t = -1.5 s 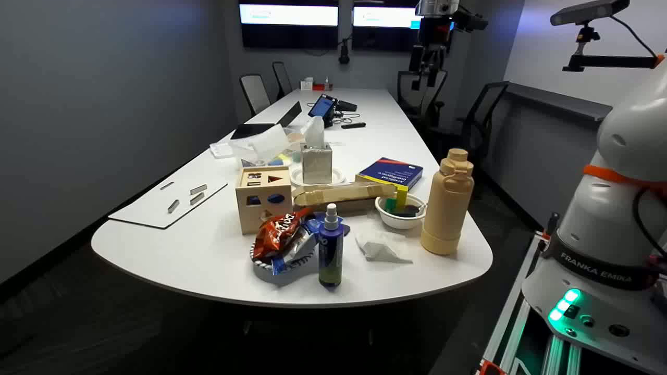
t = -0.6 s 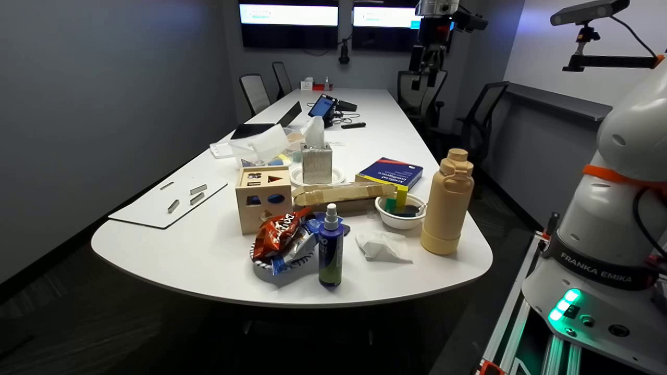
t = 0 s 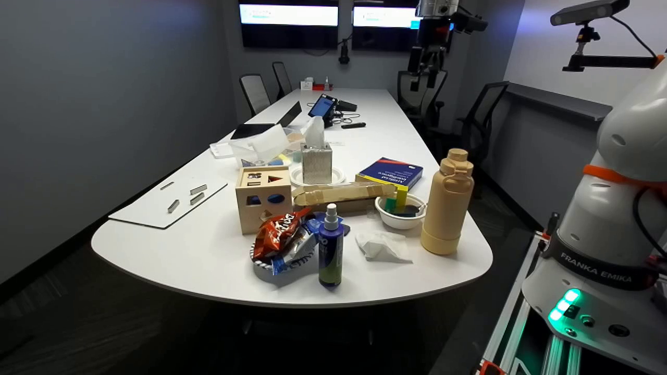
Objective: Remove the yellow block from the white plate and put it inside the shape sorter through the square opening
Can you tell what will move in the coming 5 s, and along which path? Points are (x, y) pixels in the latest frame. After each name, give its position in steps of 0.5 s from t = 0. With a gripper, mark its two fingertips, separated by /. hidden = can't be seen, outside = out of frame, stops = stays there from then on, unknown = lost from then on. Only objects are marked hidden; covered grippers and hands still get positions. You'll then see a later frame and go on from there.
yellow block: (401, 200) (401, 200) (401, 200) (401, 200) (401, 200) (401, 200) (401, 200) (401, 200) (401, 200) (402, 198) (396, 183)
gripper: (430, 88)/(415, 91) (425, 112)/(401, 116) (432, 138)/(403, 142) (433, 160)/(401, 163) (420, 175)/(389, 174) (420, 183)/(389, 182) (421, 190)/(391, 190) (421, 194)/(391, 193) (415, 195)/(391, 193) (408, 194)/(398, 194) (405, 187)/(395, 186)

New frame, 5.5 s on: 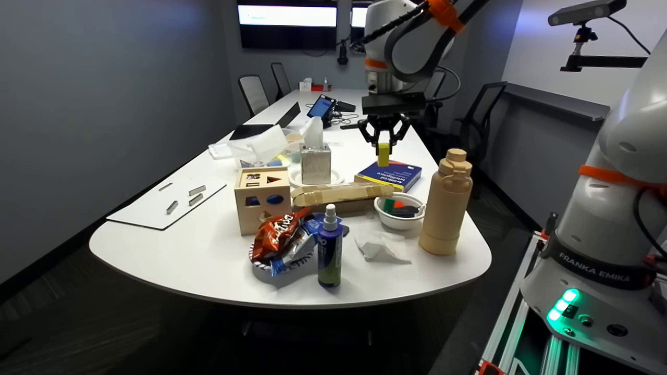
yellow block: (384, 154) (352, 154) (325, 157) (297, 163) (279, 167) (266, 170) (256, 170) stops
gripper: (390, 152)/(379, 153) (359, 150)/(347, 153) (331, 154)/(319, 157) (303, 161)/(291, 164) (286, 162)/(273, 165) (273, 168)/(261, 170) (263, 167)/(250, 168) stops

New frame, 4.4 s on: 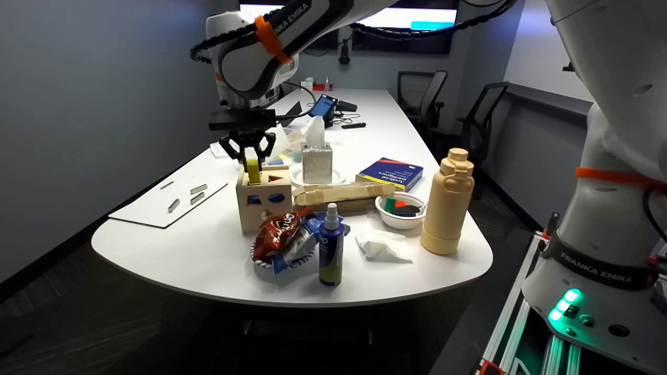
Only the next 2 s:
yellow block: (253, 172) (254, 173) (254, 174) (255, 178) (257, 195)

